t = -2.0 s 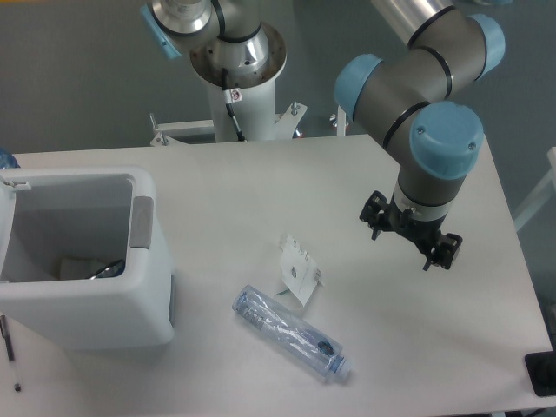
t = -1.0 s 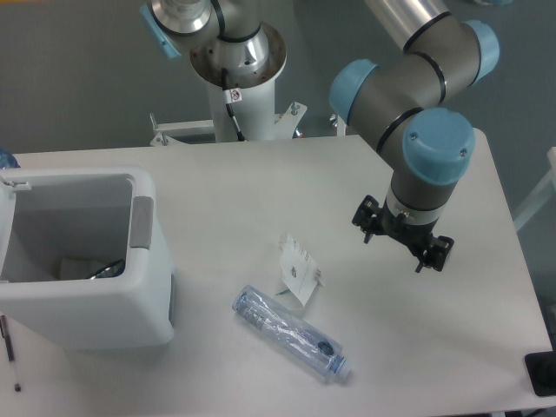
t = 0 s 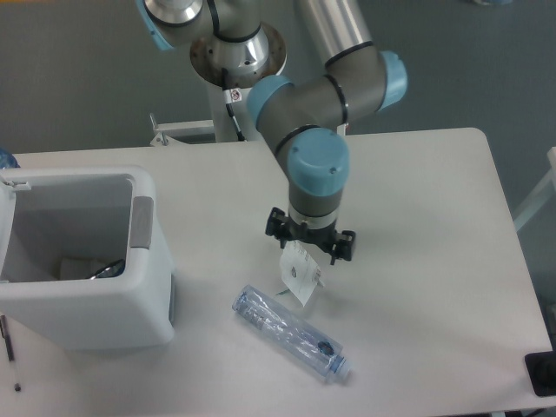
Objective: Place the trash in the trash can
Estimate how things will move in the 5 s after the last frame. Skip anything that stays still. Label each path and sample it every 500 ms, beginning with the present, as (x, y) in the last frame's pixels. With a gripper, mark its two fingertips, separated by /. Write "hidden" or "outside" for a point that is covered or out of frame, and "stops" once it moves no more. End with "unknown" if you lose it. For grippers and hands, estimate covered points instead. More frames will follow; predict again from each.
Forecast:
white wrapper: (299, 271) (299, 271) (301, 273) (310, 282) (315, 288) (322, 294) (318, 295) (302, 292) (267, 273) (206, 241) (164, 249)
gripper: (331, 255)/(285, 239) (314, 262)/(270, 247) (315, 269)/(273, 258) (307, 267)/(297, 265) (311, 265)/(311, 265) (324, 273)/(324, 273) (318, 273)/(318, 273) (304, 265)/(304, 265) (269, 243)/(269, 243) (221, 206)/(221, 206) (134, 177)/(134, 177)

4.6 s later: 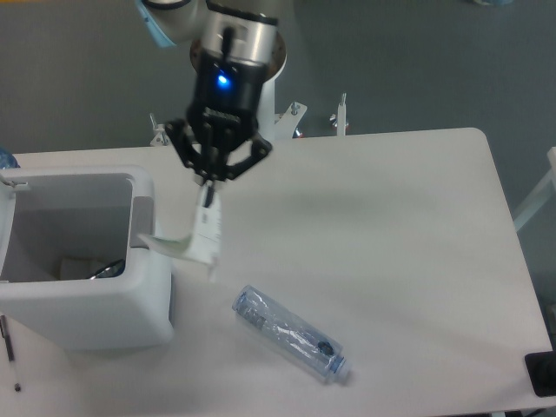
white wrapper: (199, 237) (159, 250) (119, 264) (97, 265) stops
gripper: (208, 204)/(208, 204) (125, 175)/(125, 175) (82, 177)/(78, 175) (100, 187)/(65, 170) (234, 232)/(194, 221) (305, 271)/(268, 265) (334, 283)/(299, 282) (362, 296)/(317, 313) (356, 320)/(315, 350) (342, 330)/(304, 364) (335, 331)/(303, 365)

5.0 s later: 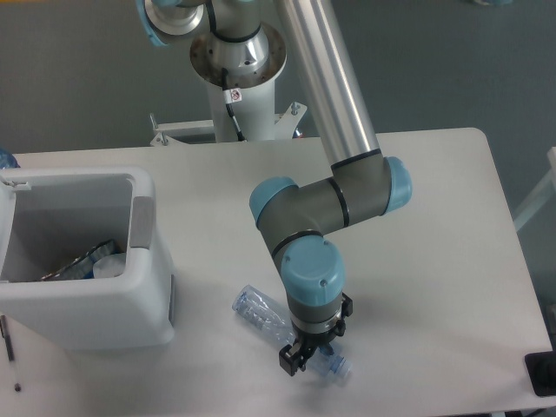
clear plastic bottle: (291, 333) (291, 333) (292, 334) (296, 339) (299, 350) (288, 344) (266, 326) (245, 308) (210, 291) (146, 273) (71, 261)
gripper: (335, 331)/(303, 365) (330, 331)/(300, 366) (331, 341)/(308, 368) (333, 349)/(314, 372) (341, 371)/(321, 395) (341, 364)/(319, 388) (308, 343)/(277, 362) (272, 327)/(230, 338) (247, 310)/(194, 312) (145, 291)/(86, 281) (72, 285)/(17, 270)

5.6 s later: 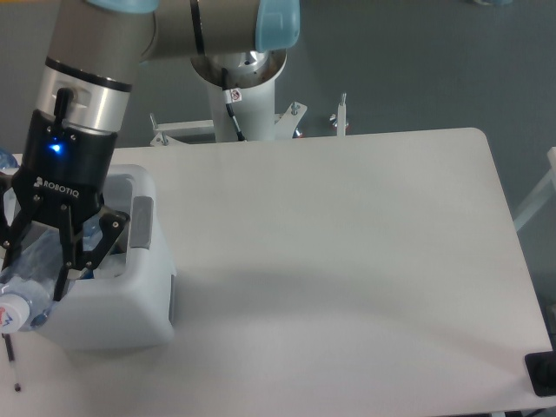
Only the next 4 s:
clear plastic bottle: (47, 268) (43, 274) (91, 253) (107, 249) stops
gripper: (60, 296)/(9, 281) (61, 299)/outside (74, 291)/outside (167, 299)/(84, 283) (299, 299)/(227, 296) (362, 289)/(295, 285) (418, 263)/(360, 248) (438, 238)/(390, 210) (438, 234)/(394, 202)

